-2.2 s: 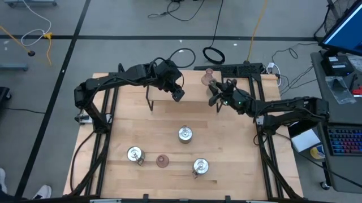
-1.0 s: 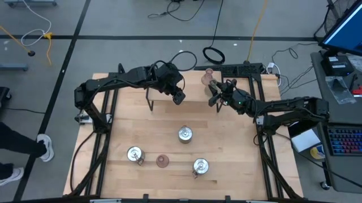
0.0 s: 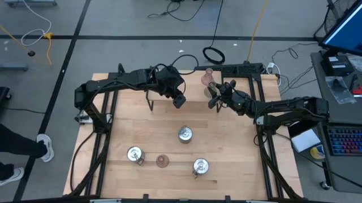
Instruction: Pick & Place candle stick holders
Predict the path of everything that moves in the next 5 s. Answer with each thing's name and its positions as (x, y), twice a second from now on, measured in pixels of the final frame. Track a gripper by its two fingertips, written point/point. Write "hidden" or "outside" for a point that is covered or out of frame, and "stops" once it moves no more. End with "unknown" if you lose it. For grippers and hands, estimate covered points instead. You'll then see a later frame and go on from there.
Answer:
robot's left gripper: (182, 92)/(185, 97) (182, 93)/(186, 98) (181, 97)/(184, 103) (171, 114)/(174, 121) (161, 134)/(167, 139) (157, 146)/(163, 150) (153, 151)/(159, 156) (154, 151)/(160, 156) (155, 153)/(161, 158) (158, 156)/(159, 157) (157, 153)/(158, 154)
robot's right gripper: (207, 86)/(211, 82) (206, 87)/(213, 81) (211, 86)/(218, 79) (220, 90)/(226, 82) (223, 92)/(228, 84) stops

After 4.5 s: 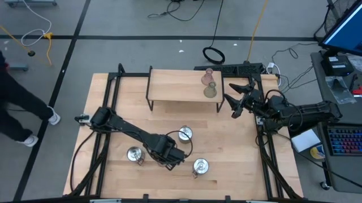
pink glass candlestick holder: (162, 161) hidden hidden (183, 120) (185, 112) (187, 105) stops
robot's left gripper: (158, 156)/(159, 157) (157, 153)/(158, 154) (163, 134)/(164, 134) (179, 115)/(179, 116) (182, 106)/(182, 106) (183, 102)/(183, 103) stops
robot's right gripper: (224, 93)/(229, 84) (224, 93)/(229, 84) (218, 107)/(220, 97) (206, 112)/(208, 101) (193, 113)/(196, 99) (182, 114)/(184, 100) (179, 109)/(180, 100) (179, 107)/(180, 101) (179, 107)/(180, 100) (179, 106)/(180, 100) (179, 104)/(180, 99)

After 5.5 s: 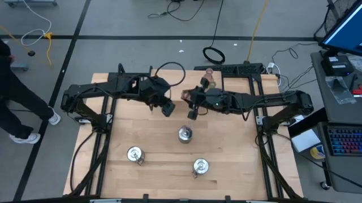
pink glass candlestick holder: (187, 96) (190, 86) (193, 86) (194, 85) (193, 89) (190, 96) (192, 97) (194, 94) (194, 92) (195, 88) (192, 89)
robot's left gripper: (170, 100)/(174, 104) (152, 95)/(157, 100) (152, 93)/(157, 98) (151, 90)/(157, 96) (151, 88)/(156, 93) (151, 88)/(156, 93) (144, 85)/(148, 90) (134, 76)/(138, 82) (131, 73)/(135, 79) stops
robot's right gripper: (181, 96)/(183, 91) (184, 83)/(187, 80) (187, 83)/(190, 80) (188, 82)/(192, 80) (185, 82)/(189, 78) (176, 93)/(179, 89) (186, 95)/(190, 92) (190, 89)/(195, 87) (191, 84)/(196, 83) (191, 81)/(197, 80) (187, 83)/(193, 81)

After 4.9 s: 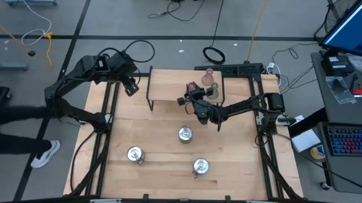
pink glass candlestick holder: (192, 89) (192, 89) (193, 89) (194, 89) (196, 89) (197, 89) stops
robot's right gripper: (187, 83)/(193, 81) (187, 83)/(194, 81) (187, 83)/(194, 80) (190, 81)/(197, 79) (191, 80)/(198, 77) (193, 78)/(200, 76) (194, 79)/(201, 76) (195, 79)/(202, 76) (198, 79)/(205, 77) (199, 75)/(208, 73) (212, 85)/(218, 82)

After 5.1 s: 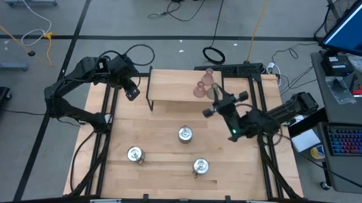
robot's left gripper: (134, 82)/(138, 87) (134, 105)/(139, 110) (130, 128)/(137, 132) (123, 143)/(130, 145) (126, 149)/(133, 151) (124, 146)/(137, 151) (125, 150)/(139, 155) (127, 151)/(141, 156) stops
robot's right gripper: (214, 88)/(218, 86) (216, 100)/(216, 100) (219, 104)/(219, 104) (225, 104)/(225, 104) stops

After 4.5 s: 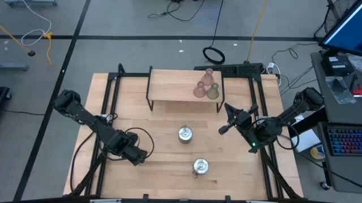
robot's left gripper: (124, 154)/(138, 159) (125, 153)/(140, 158) (126, 152)/(140, 158) (125, 152)/(139, 158) (126, 157)/(140, 162) (126, 165)/(140, 169) (126, 159)/(139, 163) (118, 155)/(133, 157) (114, 152)/(130, 152) (118, 151)/(131, 152) (126, 147)/(132, 148)

